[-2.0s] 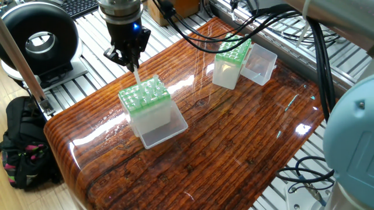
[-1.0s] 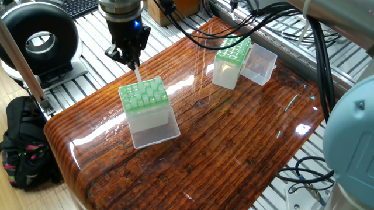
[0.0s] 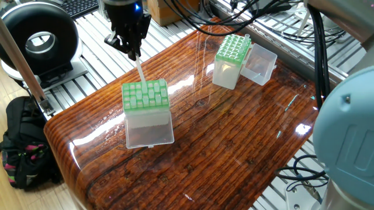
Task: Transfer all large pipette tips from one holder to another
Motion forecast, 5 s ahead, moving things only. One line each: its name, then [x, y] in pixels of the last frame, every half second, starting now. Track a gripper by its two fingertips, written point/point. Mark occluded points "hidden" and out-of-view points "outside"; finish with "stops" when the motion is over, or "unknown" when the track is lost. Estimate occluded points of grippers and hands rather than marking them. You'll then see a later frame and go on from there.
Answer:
large translucent pipette tip: [142, 76] [142, 76] [142, 72] [142, 72] [143, 67] [143, 67] [145, 66] [155, 61] [165, 56] [167, 54] [167, 46]
gripper: [133, 60]/[137, 57] [133, 56]/[138, 53] [134, 54]/[138, 50] [135, 52]/[139, 48] [136, 50]/[140, 47] [137, 50]/[141, 46] [139, 49]/[143, 46] [153, 43]/[157, 40] [160, 38]/[163, 34] [156, 36]/[160, 32] [164, 23]/[167, 20]

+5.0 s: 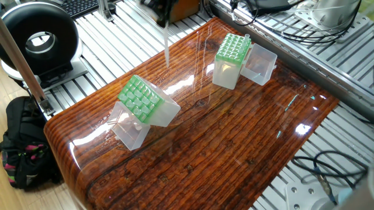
large translucent pipette tip: [167, 46] [167, 46] [167, 46] [167, 46] [167, 46] [195, 39] [224, 33] [241, 30] [241, 34] stops
gripper: [162, 26]/[165, 23] [184, 11]/[186, 8] [192, 11]/[194, 8] [194, 8]/[197, 6] [214, 4]/[216, 2] [231, 8]/[233, 5] [240, 13]/[242, 11] [239, 17]/[241, 15] [238, 19]/[240, 17] [237, 21]/[239, 18] [237, 22]/[239, 20]

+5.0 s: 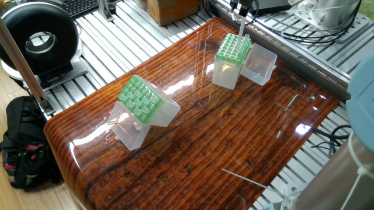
large translucent pipette tip: [241, 34] [241, 34] [242, 36] [241, 37] [240, 38] [239, 40] [236, 64] stops
gripper: [237, 22]/[239, 20] [239, 21]/[241, 18] [241, 20]/[243, 18] [239, 21]/[240, 18] [237, 22]/[239, 19] [235, 23]/[238, 20] [235, 27]/[239, 21] [234, 26]/[238, 20] [215, 19]/[219, 15] [202, 18]/[206, 14] [201, 15]/[204, 10]

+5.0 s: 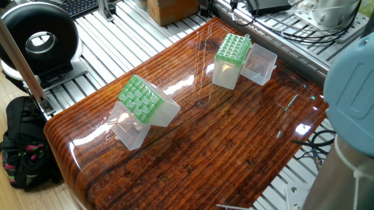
clear tip holder with green rack and lid: [143, 110] [143, 110] [143, 110] [143, 110] [143, 110] [143, 110] [143, 110] [143, 110] [147, 111] [151, 112] [151, 112]
gripper: [201, 15]/[204, 10] [198, 10]/[202, 6] [189, 20]/[193, 15] [182, 35]/[185, 30] [164, 38]/[168, 35] [158, 37]/[162, 34] [161, 37]/[165, 34] [174, 35]/[177, 31] [178, 36]/[181, 33] stops

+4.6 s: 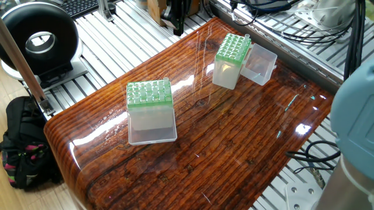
gripper: [176, 37]/[179, 34] [179, 38]/[182, 34] [167, 47]/[170, 43] [132, 77]/[135, 72] [124, 94]/[128, 89] [124, 94]/[128, 88] [125, 93]/[128, 86] [128, 95]/[131, 86] [128, 98]/[131, 89] [129, 106]/[131, 96] [129, 101]/[128, 91]

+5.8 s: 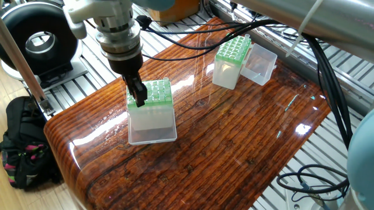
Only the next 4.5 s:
gripper: [141, 105]/[134, 94] [141, 104]/[134, 94] [139, 104]/[132, 93] [141, 105]/[133, 94] [141, 105]/[135, 96] [140, 103]/[135, 97] [139, 101]/[135, 96] [138, 99]/[135, 95] [138, 96]/[135, 92] [137, 91]/[134, 86]

